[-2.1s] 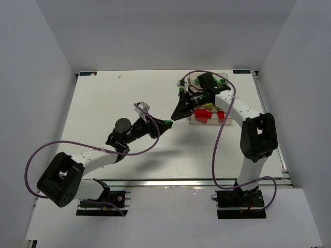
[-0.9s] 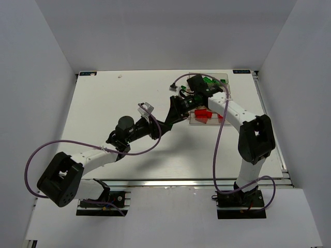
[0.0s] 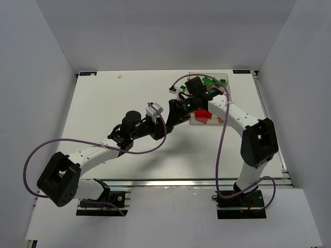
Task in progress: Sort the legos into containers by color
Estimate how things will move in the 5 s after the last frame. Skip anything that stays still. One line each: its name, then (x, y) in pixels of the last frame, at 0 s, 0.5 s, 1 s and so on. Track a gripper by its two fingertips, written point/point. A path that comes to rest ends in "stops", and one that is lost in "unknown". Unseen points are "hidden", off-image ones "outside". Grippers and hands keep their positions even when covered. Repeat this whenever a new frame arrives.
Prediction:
green lego brick: hidden hidden (178, 109) (195, 95) (212, 83) (213, 79) stops
robot's left gripper: (168, 126)/(171, 129) (165, 121)/(173, 128) (159, 113)/(170, 120) (150, 123)/(162, 124) (147, 122)/(160, 123) (153, 119)/(164, 118) (172, 88)/(179, 87) (175, 91)/(183, 91) (176, 92)/(183, 92) (177, 93)/(183, 93) (179, 92)/(181, 92)
robot's right gripper: (166, 127)/(169, 126) (165, 127)/(169, 127) (177, 104)/(181, 104) (209, 73)/(214, 73) (215, 75)/(220, 74) (213, 74)/(225, 73) (222, 69)/(224, 68) (219, 78)/(221, 78) (220, 80)/(222, 79) stops

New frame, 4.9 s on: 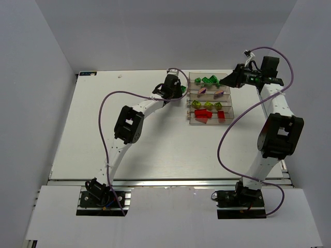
tiny green lego piece: hidden hidden hidden (175, 101) (176, 102) (177, 102) (177, 101) (184, 93) (200, 74) (206, 76) (206, 81)
robot's left gripper: (178, 93)/(181, 93) (177, 94)/(179, 94) (171, 96)/(172, 95) (174, 102)/(175, 101) (176, 102)/(176, 101) (176, 101)/(176, 101) (175, 101)/(176, 100) (172, 107)/(176, 99) (152, 101)/(161, 94) (138, 116)/(148, 108) (136, 117)/(146, 109)
robot's right gripper: (220, 82)/(221, 81) (217, 87)/(219, 86) (192, 109)/(198, 100) (185, 105)/(190, 93) (179, 109)/(182, 97) (175, 108)/(177, 99) (174, 103)/(175, 101) (176, 102)/(177, 99) (199, 75)/(201, 74) (207, 78)/(209, 77) (203, 80)/(209, 77)

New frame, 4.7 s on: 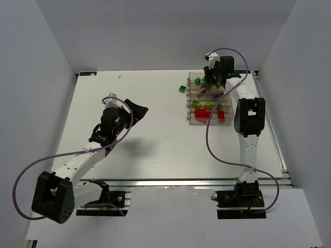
square green lego brick: (183, 89) (183, 89) (183, 89) (183, 89) hidden hidden hidden (179, 102) (173, 113) hidden hidden
robot's left gripper: (137, 116)/(147, 108) (134, 117)/(144, 109) (136, 121)/(146, 113) (135, 121)/(145, 113) (135, 122)/(145, 114) (135, 122)/(145, 114) (135, 122)/(145, 114) (135, 122)/(145, 114) (133, 121)/(143, 113) (131, 122)/(142, 114) (130, 122)/(140, 115)
robot's right gripper: (206, 80)/(210, 77) (199, 81)/(202, 79) (178, 87)/(183, 77) (176, 90)/(180, 81) (179, 91)/(182, 85) (180, 93)/(182, 89) (181, 91)/(181, 90) (179, 103)/(179, 102) (172, 107)/(173, 102) (172, 118)/(175, 107) (173, 119)/(173, 110)

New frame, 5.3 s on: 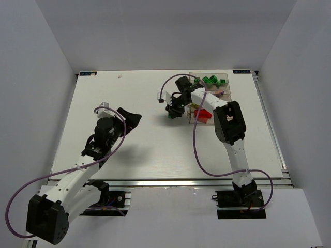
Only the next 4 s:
square green lego brick: (171, 115) (199, 69) hidden hidden hidden (202, 79) stops
robot's left gripper: (130, 123)/(140, 115) (126, 124)/(137, 116) (126, 124)/(137, 116) (126, 124)/(137, 116) (126, 120)/(137, 113) (128, 116)/(140, 111) stops
robot's right gripper: (172, 118)/(172, 113) (196, 71)/(201, 68) (206, 77)/(211, 75) (200, 77)/(212, 74) (210, 67)/(222, 63) (227, 79)/(242, 78) (226, 93)/(242, 91) stops

